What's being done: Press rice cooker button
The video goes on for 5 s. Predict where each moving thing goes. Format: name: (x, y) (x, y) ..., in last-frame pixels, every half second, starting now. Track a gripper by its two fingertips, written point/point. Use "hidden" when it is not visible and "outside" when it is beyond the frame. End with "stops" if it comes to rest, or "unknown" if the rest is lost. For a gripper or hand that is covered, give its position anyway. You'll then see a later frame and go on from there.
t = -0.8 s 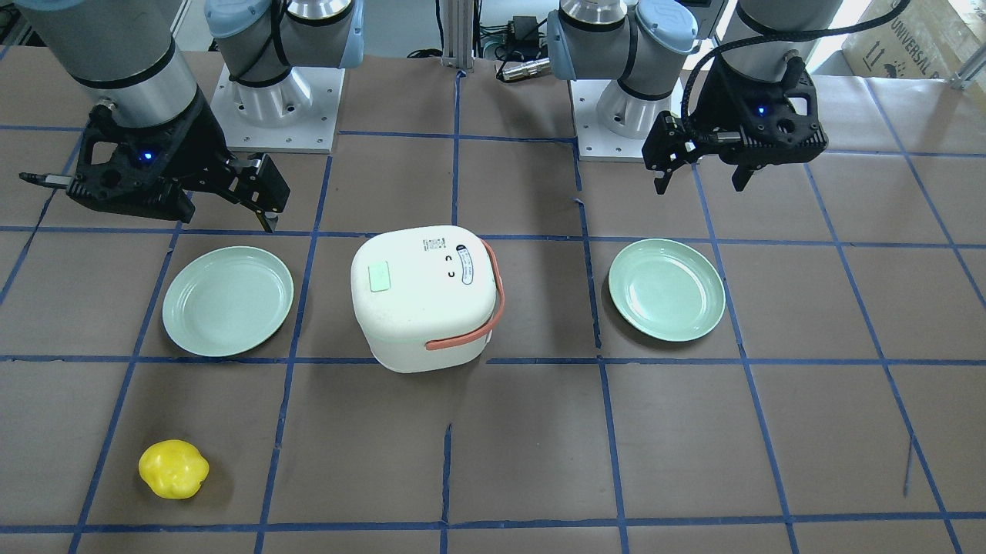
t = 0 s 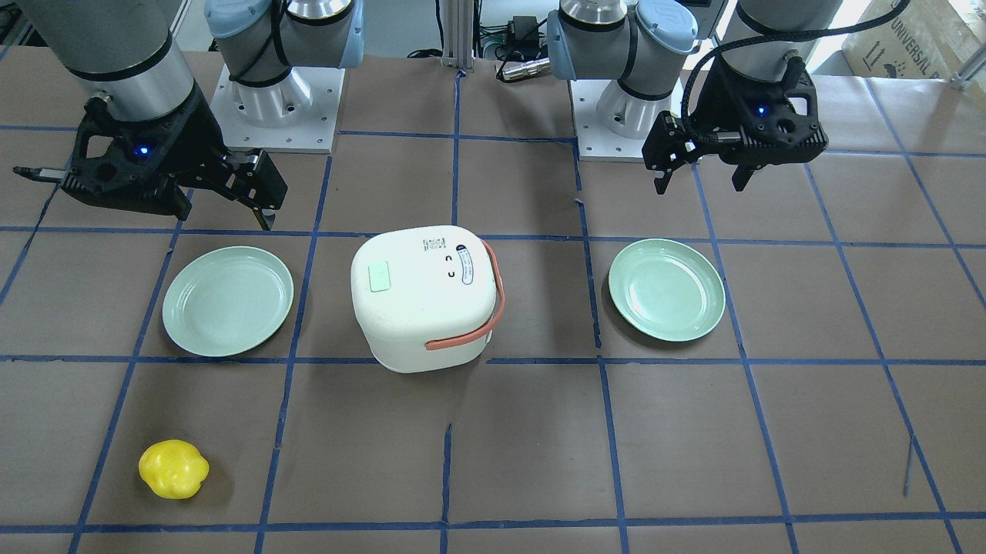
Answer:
robot's right gripper: (267, 224)/(189, 216) (267, 224)/(189, 216) (267, 225)/(190, 218) (288, 238)/(261, 238) (358, 237)/(358, 237) (385, 244)/(385, 244) (385, 252)/(385, 253) (379, 259)/(378, 259) (381, 264)/(380, 264) (381, 268)/(381, 269) (381, 272)/(381, 272)

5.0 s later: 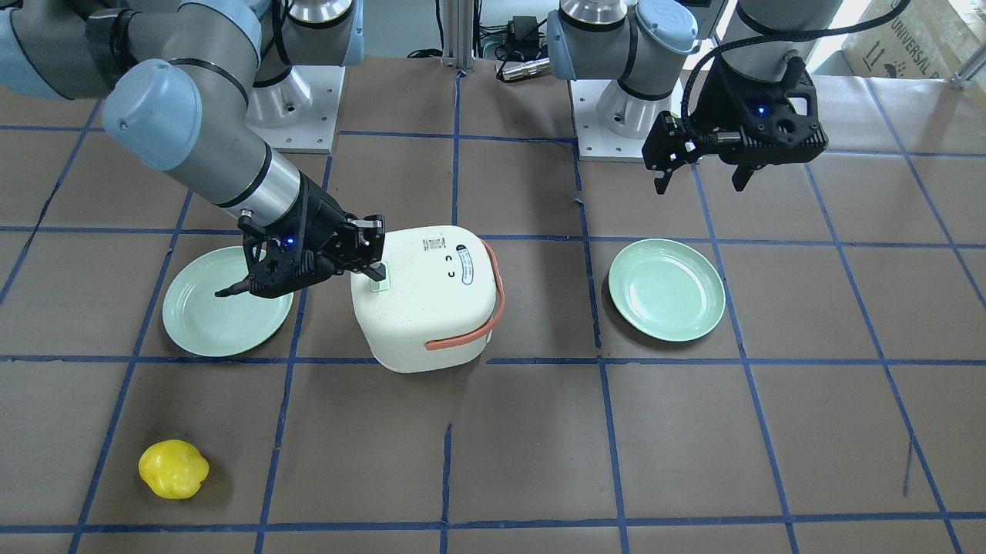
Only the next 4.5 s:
white rice cooker lid: (424, 280) (424, 280) (424, 280) (424, 280) (439, 262) (456, 242) (469, 235) (480, 232) stops
robot's right gripper: (381, 272)/(381, 272) (381, 273)/(381, 273) (383, 276)/(383, 277) (385, 279)/(385, 279) (382, 268)/(379, 269) (366, 218)/(311, 234) (303, 198)/(223, 204) (258, 191)/(175, 193) stops

